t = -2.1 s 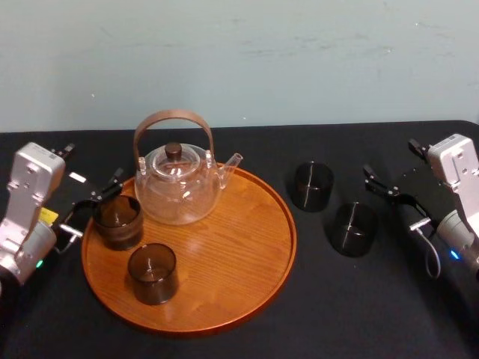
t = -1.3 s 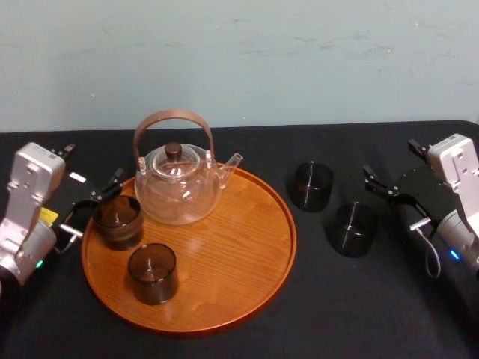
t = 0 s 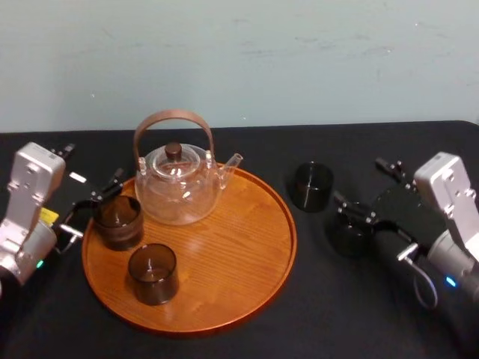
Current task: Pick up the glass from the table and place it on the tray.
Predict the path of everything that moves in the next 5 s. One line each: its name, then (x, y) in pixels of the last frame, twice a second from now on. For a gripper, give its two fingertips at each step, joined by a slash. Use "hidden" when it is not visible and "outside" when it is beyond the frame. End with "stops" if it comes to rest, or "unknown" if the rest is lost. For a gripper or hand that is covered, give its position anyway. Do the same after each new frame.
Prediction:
smoky glass cup: (354, 230) (354, 230) (354, 230) (354, 230) (354, 230) (355, 228) (356, 225) (354, 225) (354, 223) (353, 223) (335, 213)
robot's right gripper: (337, 192)/(376, 163) (333, 222)/(373, 192) (351, 234)/(393, 206) (353, 247)/(394, 222) (354, 246)/(394, 223) (348, 238)/(385, 214) (336, 233)/(371, 210) (333, 229)/(368, 205) (334, 229)/(367, 206) (334, 228)/(366, 207) (320, 220)/(351, 197)

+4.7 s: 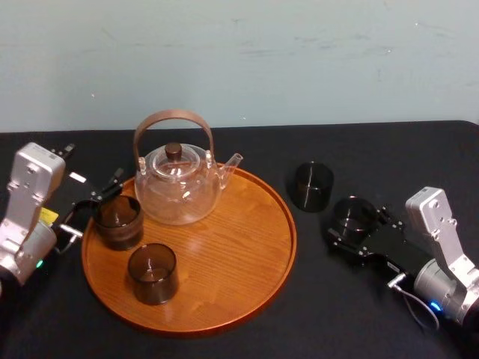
smoky glass cup: (352, 223) (324, 207) (274, 219) (230, 232) (212, 249) (204, 256) (204, 260) (203, 265) (202, 267) (200, 270) (200, 271)
robot's right gripper: (332, 228)/(363, 207) (300, 215)/(330, 188) (240, 223)/(266, 192) (208, 246)/(232, 213) (192, 262)/(214, 227) (184, 270)/(205, 234) (184, 273)/(206, 237) (184, 280)/(206, 243) (183, 282)/(205, 245) (183, 284)/(207, 243) (190, 286)/(214, 245)

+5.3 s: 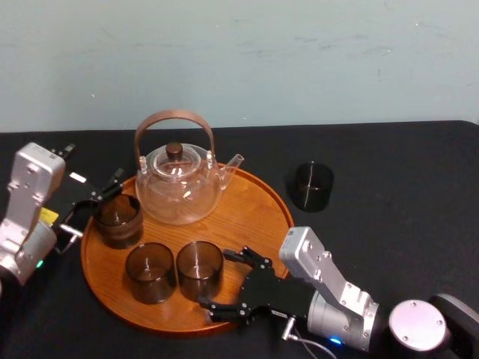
robot's right gripper: (199, 295)/(224, 254) (235, 280)/(263, 242) (302, 246)/(337, 218) (334, 232)/(371, 210) (324, 212)/(359, 190) (309, 197)/(342, 176) (308, 188)/(341, 168) (306, 183)/(337, 163) (299, 182)/(330, 163) (297, 182)/(327, 162) (298, 181)/(326, 163)

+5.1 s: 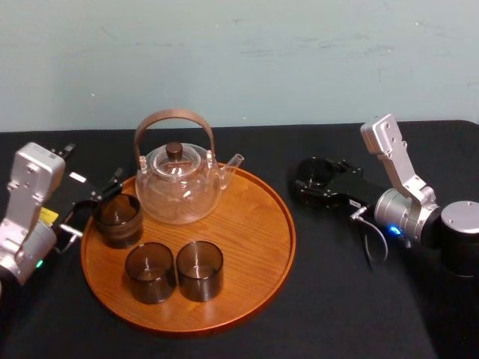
smoky glass cup: (314, 182) (314, 182) (314, 182) (315, 180) (306, 166) (279, 173) (249, 186) (238, 199) (237, 208) stops
robot's right gripper: (299, 181)/(326, 163) (299, 181)/(326, 163) (299, 181)/(326, 163) (299, 180)/(326, 163) (292, 166)/(319, 145) (257, 172)/(282, 146) (227, 189)/(250, 162) (220, 203)/(242, 177) (221, 211)/(243, 185) stops

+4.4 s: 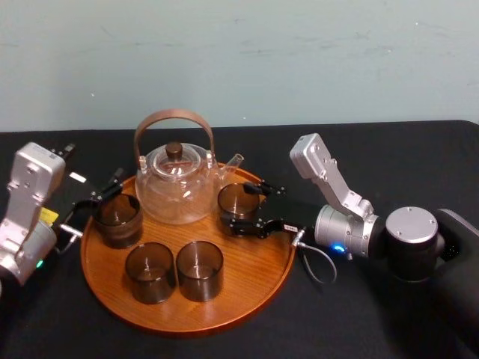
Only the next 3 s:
robot's right gripper: (222, 213)/(244, 187) (222, 213)/(243, 187) (221, 215)/(245, 185) (229, 206)/(254, 177) (255, 183)/(282, 153) (301, 159)/(334, 135) (314, 155)/(349, 134)

